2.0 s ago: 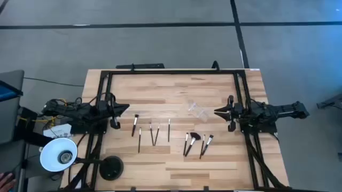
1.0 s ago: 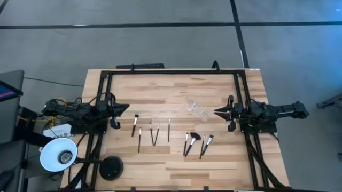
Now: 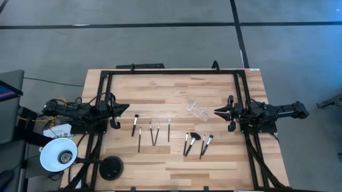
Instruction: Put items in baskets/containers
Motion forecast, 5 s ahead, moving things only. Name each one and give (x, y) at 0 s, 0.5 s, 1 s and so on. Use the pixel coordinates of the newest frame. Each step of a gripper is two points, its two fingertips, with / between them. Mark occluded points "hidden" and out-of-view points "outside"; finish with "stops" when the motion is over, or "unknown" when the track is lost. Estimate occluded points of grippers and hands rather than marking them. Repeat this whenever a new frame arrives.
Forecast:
robot's left gripper: (129, 105)/(129, 105) (129, 105)/(129, 105) (129, 105)/(129, 105) (129, 105)/(129, 105) (128, 104)/(128, 104) (131, 100)/(132, 103) (142, 96)/(145, 101) (145, 87)/(148, 92) stops
robot's right gripper: (214, 113)/(214, 111) (214, 113)/(214, 111) (214, 113)/(214, 111) (214, 113)/(214, 111) (214, 114)/(214, 112) (214, 110)/(214, 109) (218, 105)/(218, 103) (215, 104)/(215, 102) (204, 126)/(203, 123) (208, 151)/(211, 149) (209, 141)/(213, 139)

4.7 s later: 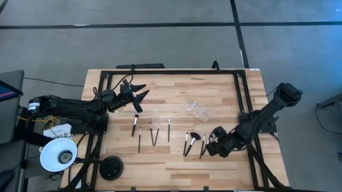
flat makeup brush: (207, 145) (207, 145) (209, 143) (211, 140) hidden (205, 110) (204, 111) (203, 112) (202, 113) hidden hidden
robot's left gripper: (146, 85)/(149, 90) (146, 85)/(149, 90) (146, 85)/(149, 90) (146, 85)/(149, 90) (146, 85)/(149, 90) (146, 85)/(149, 90) (143, 99)/(146, 103) (135, 109)/(137, 113) (133, 118)/(136, 122) (135, 117)/(138, 120) (137, 116)/(138, 117)
robot's right gripper: (212, 148)/(216, 146) (206, 140)/(210, 138) (208, 137)/(209, 136) (206, 135)/(207, 135) (207, 102)/(207, 102) (202, 107)/(203, 107) (200, 108)/(202, 106) (196, 107)/(201, 102) (196, 105)/(201, 100) stops

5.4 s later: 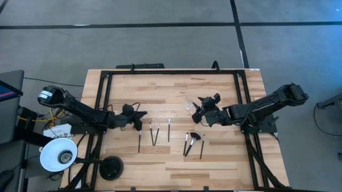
round makeup brush: (143, 114) (147, 112) (151, 110) (156, 108) (157, 108) (183, 99) (189, 95) stops
robot's left gripper: (146, 112)/(146, 112) (152, 107)/(152, 107) (155, 107)/(155, 108) (155, 107)/(155, 108) (154, 107)/(155, 110) (155, 110)/(156, 115) (155, 113)/(156, 117) (157, 121)/(157, 125) (156, 120)/(158, 123) (155, 112)/(157, 115) (155, 107)/(156, 110)
robot's right gripper: (192, 103)/(197, 98) (172, 114)/(174, 109) (155, 114)/(156, 108) (150, 110)/(151, 108) (153, 106)/(153, 105) (181, 97)/(181, 96) (186, 93)/(187, 92) (184, 98)/(187, 94) (187, 117)/(190, 111) (201, 141)/(206, 138) (203, 138)/(207, 136)

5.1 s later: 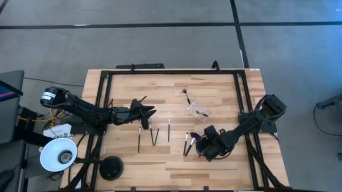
thin makeup brush: (203, 146) (205, 142) (206, 141) (207, 139) (207, 139) (207, 139) (207, 139) (207, 139) (207, 139) (207, 139) (204, 134)
robot's left gripper: (155, 107)/(156, 110) (155, 108)/(157, 111) (155, 109)/(157, 112) (155, 109)/(157, 112) (155, 108)/(157, 110) (155, 106)/(157, 109) (155, 106)/(157, 109) (157, 116)/(157, 119) (157, 116)/(157, 119) (157, 116)/(157, 119) (158, 119)/(158, 123)
robot's right gripper: (203, 136)/(207, 134) (202, 134)/(203, 133) (203, 136)/(206, 133) (205, 139)/(209, 134) (205, 138)/(209, 134) (203, 137)/(207, 133) (202, 139)/(205, 135) (203, 138)/(206, 134) (202, 136)/(205, 132) (203, 133)/(204, 132) (201, 126)/(201, 126)

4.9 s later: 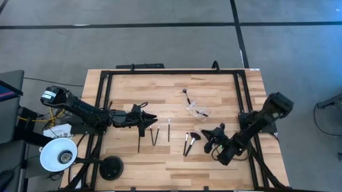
thin makeup brush: (206, 137) (193, 125) (189, 108) (191, 107) (176, 106) (166, 109) stops
robot's left gripper: (157, 117)/(158, 120) (164, 122)/(164, 126) (164, 121)/(164, 125) (168, 114)/(168, 118) (175, 115)/(175, 119) (174, 113)/(174, 117) (174, 113)/(174, 117) (174, 114)/(174, 114) stops
robot's right gripper: (201, 130)/(201, 130) (187, 121)/(187, 121) (185, 104)/(185, 104) (185, 106)/(185, 106) (171, 105)/(171, 104) (162, 109)/(162, 108) (162, 110)/(162, 109) (161, 111)/(161, 111) (162, 112)/(162, 107) (164, 116)/(164, 106) (168, 115)/(170, 107)

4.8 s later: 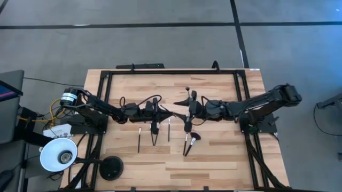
thin makeup brush: (168, 111) (168, 110) (170, 109) (193, 102) (202, 100) (200, 99) (196, 102) (194, 106) stops
robot's left gripper: (173, 113)/(173, 114) (173, 113)/(173, 113) (173, 112)/(173, 113) (173, 111)/(173, 115) (173, 111)/(173, 114) (172, 109)/(173, 112) (173, 110)/(173, 114) (170, 125)/(170, 129) (147, 126)/(148, 129) (139, 131)/(141, 133) (138, 129)/(140, 131)
robot's right gripper: (172, 112)/(173, 104) (164, 110)/(166, 103) (167, 109)/(167, 108) (192, 98)/(193, 97) (204, 99)/(204, 99) (198, 93)/(198, 93) (194, 100)/(195, 99) (191, 103)/(194, 99) (193, 123)/(195, 115) stops

